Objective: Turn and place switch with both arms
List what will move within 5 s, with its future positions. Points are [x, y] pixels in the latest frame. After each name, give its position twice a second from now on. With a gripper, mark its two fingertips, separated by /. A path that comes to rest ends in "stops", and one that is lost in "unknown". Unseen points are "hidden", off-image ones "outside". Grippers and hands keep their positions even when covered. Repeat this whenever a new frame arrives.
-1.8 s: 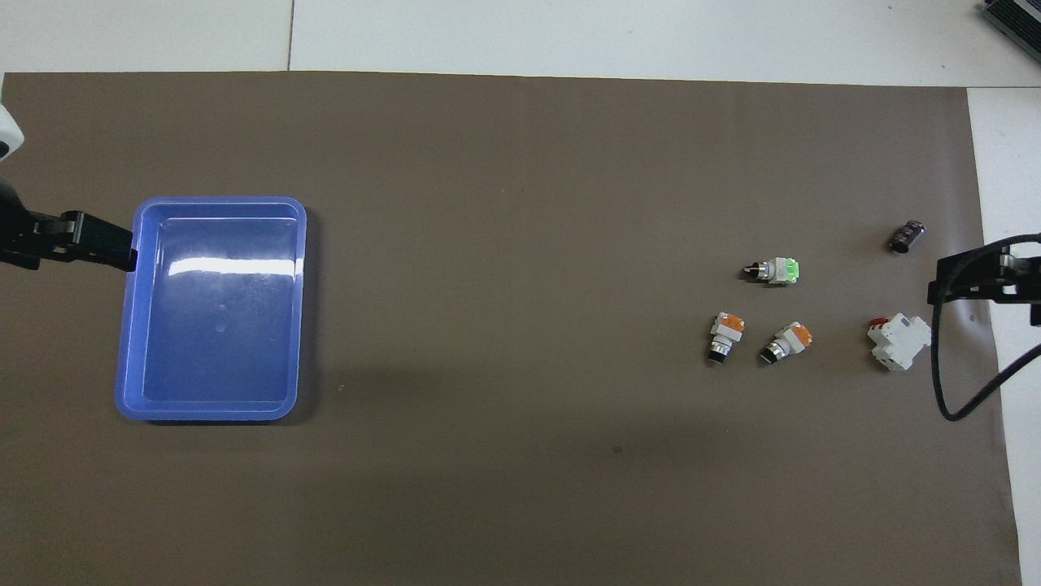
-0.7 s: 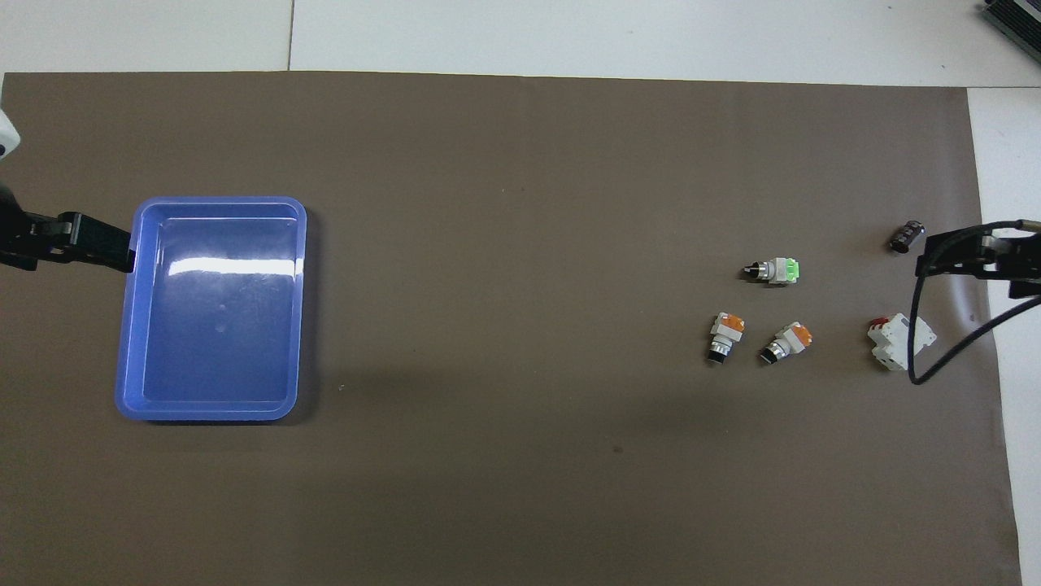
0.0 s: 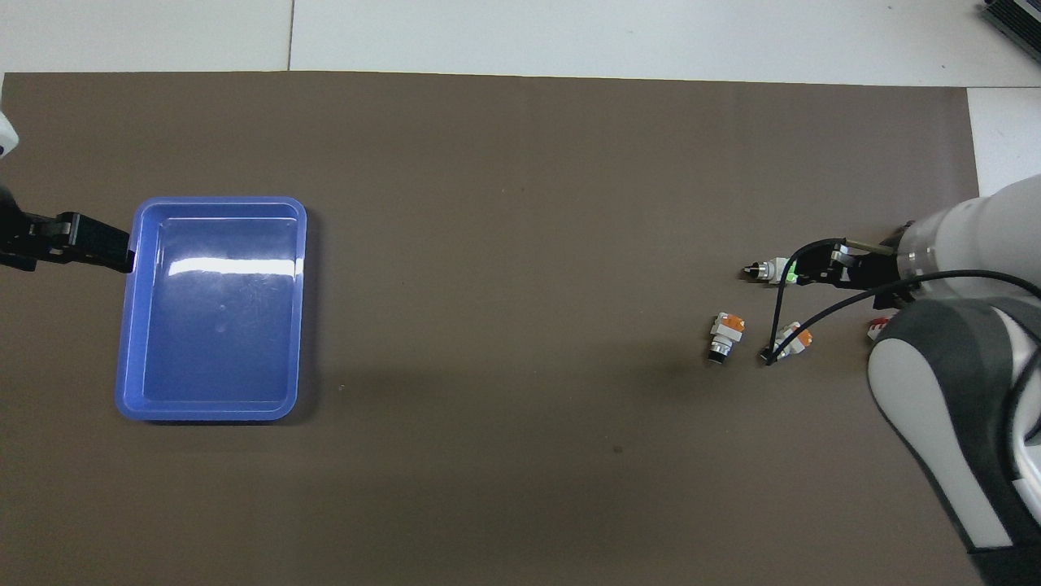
white and orange switch with black knob: [725, 337] [725, 337] [725, 337] [721, 336] [692, 311] [620, 281] [489, 274] [368, 305] [340, 330] [327, 320] [308, 315]
robot's left gripper: [125, 262]/[33, 260] [126, 262]/[33, 260] [125, 262]/[33, 260] [124, 261]/[31, 260] [118, 257]/[25, 257] [119, 245]/[27, 245] [156, 232]/[83, 244] [196, 212]/[152, 237] [229, 250]/[201, 279] [225, 276]/[204, 312] [246, 289]/[229, 327]
robot's right gripper: [817, 309]/[753, 282] [779, 320]/[723, 292] [762, 337]/[709, 310] [732, 339]/[697, 321] [704, 321]/[686, 302] [590, 285]/[580, 256] [444, 261]/[446, 226] [353, 338]/[349, 302] [345, 343]/[342, 307] [335, 330]/[337, 293] [301, 336]/[304, 297]

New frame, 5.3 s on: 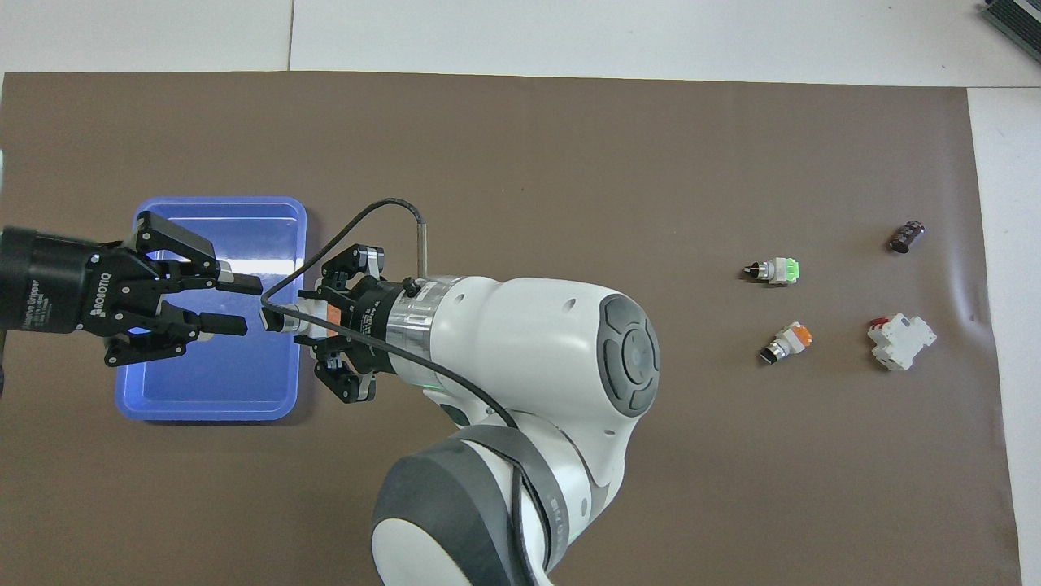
robot's left gripper: [258, 285]/[244, 323] [277, 290]/[263, 325] [279, 296]/[270, 320] [270, 297]/[265, 313] [275, 293]/[268, 311] [278, 294]/[275, 304] [278, 295]/[275, 304] [277, 298]/[275, 309] stops

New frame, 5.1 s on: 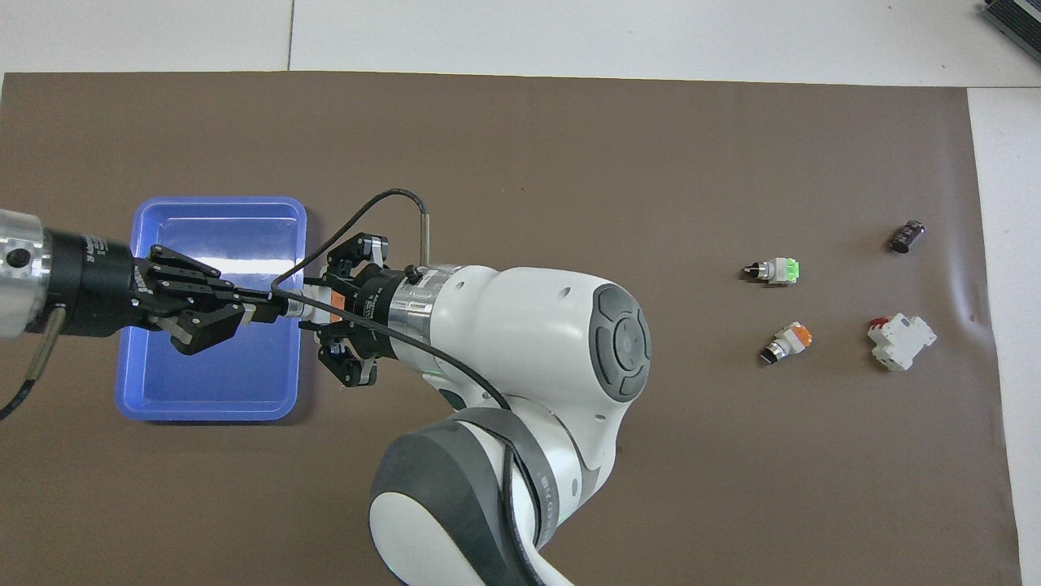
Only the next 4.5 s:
white and orange switch with black knob: [306, 303] [280, 287] [245, 313] [192, 344] [162, 374] [162, 389] [177, 381] [186, 372] stops
robot's left gripper: [271, 302]/[275, 308] [242, 285]/[247, 291] [217, 310]/[220, 318] [156, 333]/[154, 342] [130, 358]/[123, 363] [146, 378]/[139, 379] [166, 358]/[156, 359] [169, 308]/[102, 315] [154, 291]/[75, 292] [105, 285]/[14, 288]
robot's right gripper: [305, 322]/[308, 284] [297, 352]/[303, 269] [429, 355]/[403, 271] [635, 297]/[578, 245] [818, 262]/[745, 236] [997, 259]/[907, 244] [992, 281]/[901, 267] [987, 297]/[895, 284] [1004, 298]/[911, 283] [1003, 303]/[909, 290]

